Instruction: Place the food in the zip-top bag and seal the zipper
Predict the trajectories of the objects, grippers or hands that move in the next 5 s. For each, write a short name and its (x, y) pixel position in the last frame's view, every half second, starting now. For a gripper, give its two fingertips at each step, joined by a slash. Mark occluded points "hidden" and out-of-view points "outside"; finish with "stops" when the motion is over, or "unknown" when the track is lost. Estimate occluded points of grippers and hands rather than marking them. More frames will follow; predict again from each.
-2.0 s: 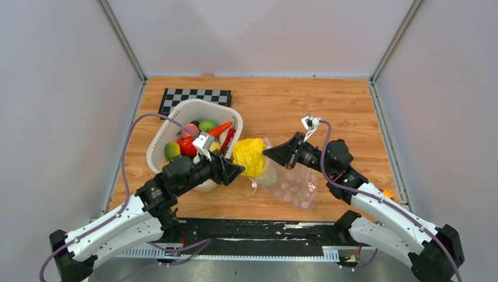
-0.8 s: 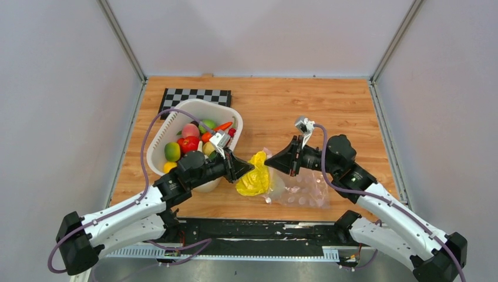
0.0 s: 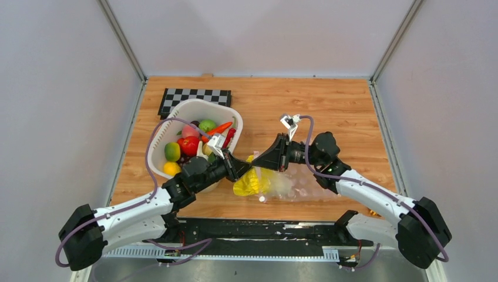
yellow and white napa cabbage: (261, 181) (260, 177) (261, 183) (268, 190) (271, 190) (271, 189) (272, 187) (271, 185) (264, 161) (271, 156) (291, 152)
clear zip-top bag: (296, 180) (297, 185) (298, 180) (304, 189) (302, 180) (299, 175) (310, 188) (308, 186) (260, 150) (268, 147) (284, 146)
robot's left gripper: (253, 164)/(253, 164) (249, 159)/(258, 164) (230, 151)/(243, 159) (242, 168)/(249, 175) (256, 178)/(260, 187) (260, 179)/(263, 183) (258, 176)/(262, 180) (264, 179)/(264, 179) (254, 153)/(254, 153) (259, 140)/(259, 140) (258, 129)/(258, 129)
robot's right gripper: (251, 161)/(251, 161) (256, 163)/(256, 163) (266, 171)/(266, 171) (274, 181)/(274, 180) (272, 175)/(272, 174) (270, 175)/(270, 175) (270, 175)/(270, 174) (270, 173)/(270, 173) (276, 159)/(276, 158) (291, 142)/(292, 142) (306, 132)/(307, 132)

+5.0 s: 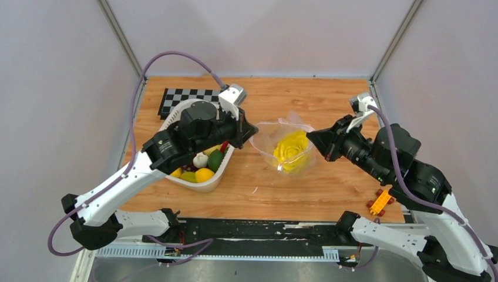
yellow and white napa cabbage: (292, 151) (283, 161) (273, 170) (271, 172) (269, 174) (268, 176) (269, 172) (270, 166) (272, 164) (277, 171) (260, 173)
clear zip-top bag: (284, 146) (277, 154) (269, 162) (269, 163) (270, 163) (270, 165) (271, 162) (271, 157) (272, 154) (272, 159) (264, 161)
robot's left gripper: (258, 128)/(258, 128) (244, 145)/(244, 145) (229, 138)/(241, 141) (235, 142)/(249, 147) (251, 150)/(251, 150) (257, 147)/(257, 147) (241, 132)/(241, 132) (252, 144)/(252, 144) (253, 145)/(253, 145) (245, 140)/(245, 140) (252, 151)/(252, 151)
robot's right gripper: (307, 132)/(308, 132) (283, 152)/(283, 151) (273, 142)/(274, 142) (275, 140)/(275, 139) (276, 144)/(277, 144) (288, 132)/(289, 132) (296, 133)/(297, 133) (284, 138)/(284, 138) (291, 139)/(291, 139) (294, 142)/(294, 141) (284, 141)/(284, 141)

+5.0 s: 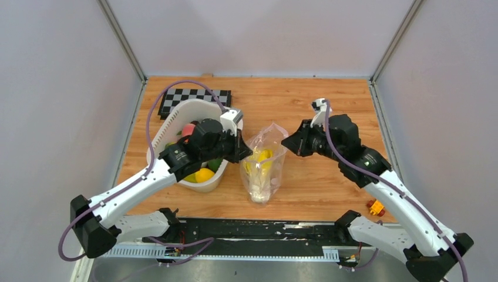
yellow and white napa cabbage: (259, 173) (280, 174) (294, 175) (292, 174) stops
clear zip-top bag: (263, 161) (278, 161) (288, 161) stops
robot's left gripper: (252, 151)/(252, 151) (243, 137)/(245, 139) (232, 137)/(249, 145) (200, 134)/(222, 138) (196, 143)/(215, 146) (194, 143)/(212, 146) (213, 127)/(229, 131) (227, 136)/(235, 138) (221, 124)/(223, 125) (220, 134)/(230, 135) (228, 136)/(236, 136)
robot's right gripper: (283, 141)/(284, 141) (299, 137)/(299, 137) (296, 137)/(296, 137) (293, 137)/(293, 137) (291, 139)/(291, 139) (287, 140)/(288, 140) stops

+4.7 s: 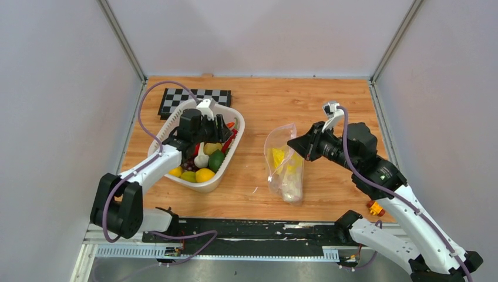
long red chili pepper: (227, 144) (222, 140) (216, 137) (219, 131) (238, 122) (267, 123) (276, 145) (279, 156) (278, 159) stops
robot's left gripper: (221, 132)/(232, 133) (231, 139)/(235, 139) (221, 120)/(222, 120) (215, 110)/(215, 110) (243, 104)/(243, 104) (264, 96)/(265, 97) (280, 125)/(284, 131) (270, 129)/(278, 138) (277, 120)/(284, 127) (276, 132)/(277, 133) (283, 140)/(283, 140)

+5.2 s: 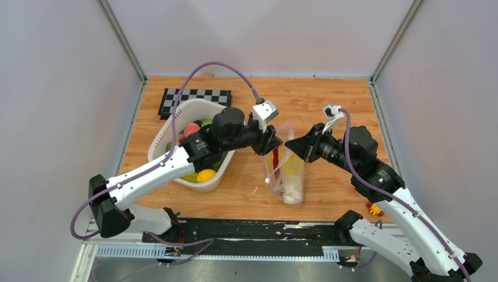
yellow and white napa cabbage: (289, 175) (293, 176) (295, 177) (295, 177) (291, 181) (291, 189) (290, 193) (283, 188) (282, 182) (286, 180) (286, 179)
clear zip-top bag: (285, 164) (287, 164) (288, 167) (287, 167) (286, 171) (287, 177) (288, 178) (280, 173) (280, 166) stops
long red chili pepper: (276, 161) (279, 161) (282, 161) (283, 162) (283, 171) (281, 178) (278, 180) (272, 179) (274, 169) (278, 164) (275, 162)
robot's left gripper: (277, 134)/(283, 142) (272, 137)/(281, 142) (277, 138)/(285, 142) (284, 140)/(284, 141) (287, 148)/(287, 149) (287, 160)/(287, 160) (292, 160)/(293, 162) (279, 148)/(290, 162) (269, 137)/(282, 155) (215, 117)/(237, 125) (213, 121)/(232, 126)

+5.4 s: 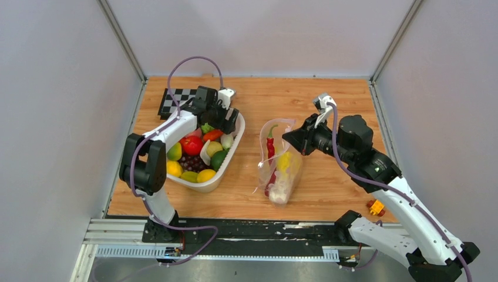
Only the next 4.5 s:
orange carrot: (219, 132) (218, 132) (213, 132) (211, 118) (218, 107) (244, 113) (263, 122) (271, 144) (273, 153) (275, 154)
robot's left gripper: (219, 121)/(234, 129) (222, 126)/(230, 132) (221, 126)/(225, 129) (216, 103)/(222, 105) (220, 88)/(225, 91) (248, 94)/(250, 97) (266, 99)/(268, 103) (274, 110)/(279, 117) (268, 106)/(280, 120) (215, 111)/(237, 116)

